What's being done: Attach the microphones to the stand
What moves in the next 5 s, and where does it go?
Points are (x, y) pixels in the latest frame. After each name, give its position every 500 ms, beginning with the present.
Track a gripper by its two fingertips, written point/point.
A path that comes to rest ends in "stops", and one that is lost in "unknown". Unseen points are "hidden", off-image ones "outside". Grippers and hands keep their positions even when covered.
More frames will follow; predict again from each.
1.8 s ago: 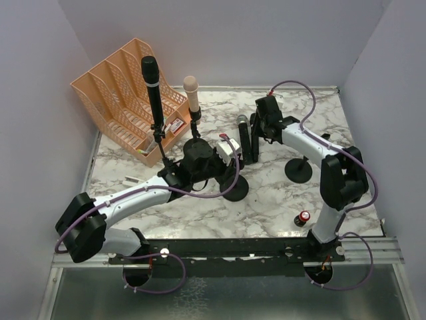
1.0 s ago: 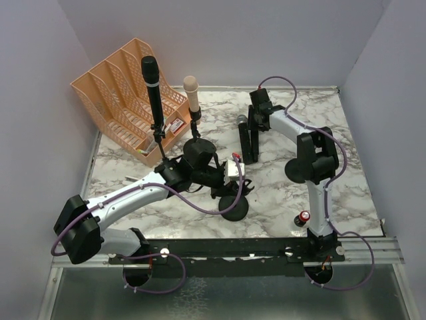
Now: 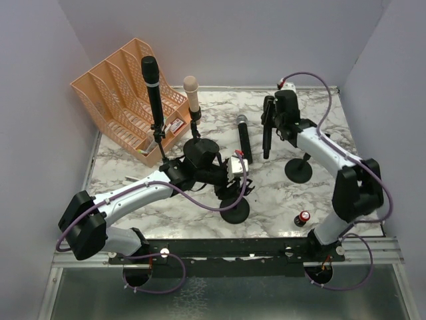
black microphone: (268, 127) (273, 129) (270, 133) (268, 130) (264, 131) (263, 134) (262, 137) (262, 139) (263, 140) (264, 141) (255, 139)
short black round-base stand: (236, 202) (235, 195) (235, 184) stops
robot's left gripper: (241, 182)/(242, 195) (241, 182)/(242, 185) (238, 170)/(239, 173) (239, 169)/(241, 171) stops
robot's right gripper: (265, 117)/(272, 117) (269, 116)/(276, 115) (265, 126)/(270, 123) (265, 119)/(269, 116) (261, 120)/(265, 118) (260, 130)/(263, 127) (258, 133)/(261, 130) (255, 133)/(259, 130) (253, 135)/(257, 132) (261, 135)/(264, 134) (249, 135)/(253, 133)

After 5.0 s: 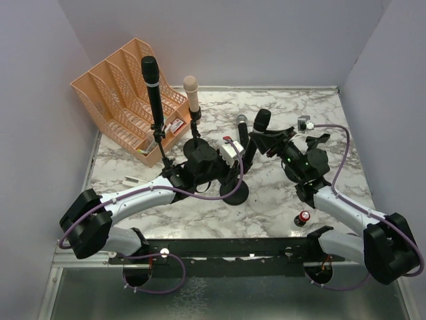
black microphone: (255, 139) (254, 140) (253, 142) (252, 144) (253, 145) (251, 141) (245, 128) (235, 110) (233, 91) (225, 85) (221, 84)
short black round-base stand: (237, 183) (237, 183) (237, 183) (238, 183) (238, 182) (238, 182) (234, 170) (226, 152) (228, 131) (223, 124) (219, 123)
robot's left gripper: (238, 167)/(240, 169) (238, 167)/(240, 169) (238, 166)/(240, 168) (238, 165)/(240, 167) (239, 165)/(241, 167) (239, 164)/(241, 166) (235, 156)/(237, 158) (227, 135)/(229, 137) (228, 111)/(231, 112) (220, 106)/(222, 107) (215, 102)/(226, 104)
robot's right gripper: (249, 135)/(253, 133) (248, 142)/(252, 140) (246, 142)/(250, 141) (245, 143)/(249, 142) (248, 143)/(253, 141) (246, 143)/(252, 140) (250, 158)/(263, 152) (258, 158)/(271, 153) (262, 157)/(275, 153) (262, 158)/(276, 155) (266, 152)/(281, 152)

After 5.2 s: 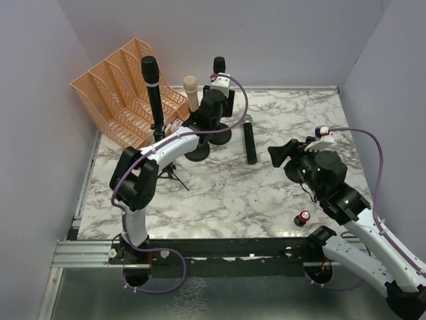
telescopic black round-base stand: (306, 159) (306, 159) (306, 159) (306, 159) (304, 158) (297, 158) (278, 164) (254, 174) (251, 173) (250, 171) (249, 169)
robot's left gripper: (215, 98)/(228, 101) (223, 100)/(239, 104) (233, 140)/(245, 150) (231, 154)/(243, 163) (231, 156)/(243, 165) (233, 157)/(244, 165) (237, 162)/(248, 170) (247, 174)/(257, 183) (254, 184)/(255, 185) (252, 182)/(253, 183) (253, 179)/(254, 181)
robot's right gripper: (270, 146)/(287, 148) (287, 124)/(309, 131) (306, 132)/(330, 144) (302, 146)/(321, 157) (303, 143)/(316, 149) (302, 143)/(310, 146) (282, 145)/(290, 146) (257, 156)/(263, 155) (252, 156)/(260, 155) (249, 159)/(257, 158) (249, 154)/(252, 154)

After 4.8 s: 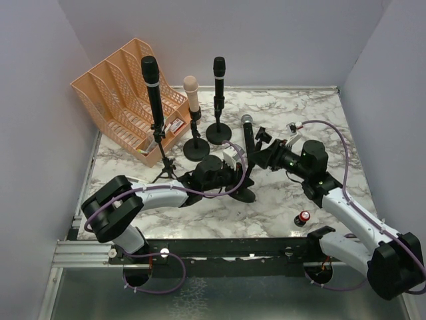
telescopic black round-base stand: (250, 169) (248, 169) (246, 175) (241, 160) (242, 165) (243, 176) (240, 168) (239, 163) (242, 175) (242, 174) (244, 166)
robot's left gripper: (252, 181)/(254, 182) (252, 181)/(254, 182) (253, 187)/(254, 189) (247, 171)/(249, 173) (246, 173)/(247, 175) (250, 192)/(250, 194) (247, 178)/(248, 179) (245, 174)/(246, 176) (249, 187)/(249, 190) stops
robot's right gripper: (248, 156)/(254, 156) (249, 156)/(250, 155) (245, 162)/(246, 157) (240, 151)/(249, 147) (238, 152)/(241, 151) (240, 174)/(241, 170) (240, 157)/(247, 152) (239, 155)/(241, 153) (240, 170)/(242, 166) (237, 162)/(241, 153) (241, 147)/(243, 144)

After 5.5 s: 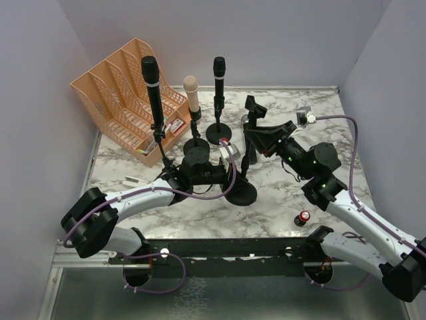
telescopic black round-base stand: (246, 157) (248, 159) (247, 159) (247, 159) (244, 156) (243, 155) (245, 159) (244, 153) (247, 144) (255, 150) (261, 161)
robot's left gripper: (249, 183)/(250, 185) (248, 183)/(249, 184) (247, 184)/(248, 185) (247, 184)/(248, 186) (247, 180)/(248, 182) (244, 179)/(245, 180) (246, 185)/(247, 187) (244, 185)/(245, 186) (240, 162)/(242, 163) (247, 173)/(248, 175) (251, 185)/(251, 187)
robot's right gripper: (248, 127)/(250, 125) (252, 128)/(258, 126) (248, 156)/(257, 150) (240, 162)/(245, 158) (241, 163)/(245, 160) (247, 161)/(253, 158) (239, 162)/(246, 158) (236, 160)/(238, 159) (239, 139)/(244, 140) (245, 152)/(255, 150) (251, 162)/(255, 156)

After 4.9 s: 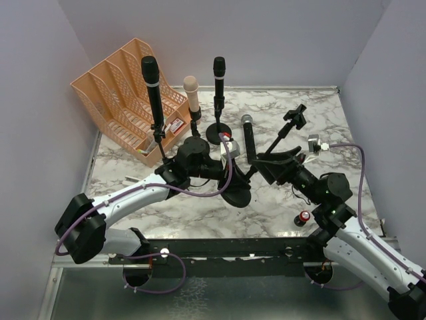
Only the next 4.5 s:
telescopic black round-base stand: (261, 161) (262, 160) (257, 140) (256, 138) (258, 145) (260, 152) (261, 158) (257, 153) (252, 137) (245, 128)
robot's left gripper: (251, 184)/(251, 186) (251, 184)/(252, 186) (247, 161)/(248, 163) (247, 161)/(248, 163) (250, 176)/(250, 178) (250, 177)/(250, 180) (251, 176)/(250, 185) (250, 187)/(250, 189) (248, 161)/(250, 162) (239, 152)/(240, 154)
robot's right gripper: (253, 160)/(257, 154) (248, 162)/(249, 159) (246, 139)/(249, 139) (248, 142)/(258, 139) (253, 151)/(257, 147) (248, 155)/(250, 153) (245, 159)/(246, 156) (243, 163)/(244, 159) (245, 132)/(249, 132) (249, 125)/(260, 124)

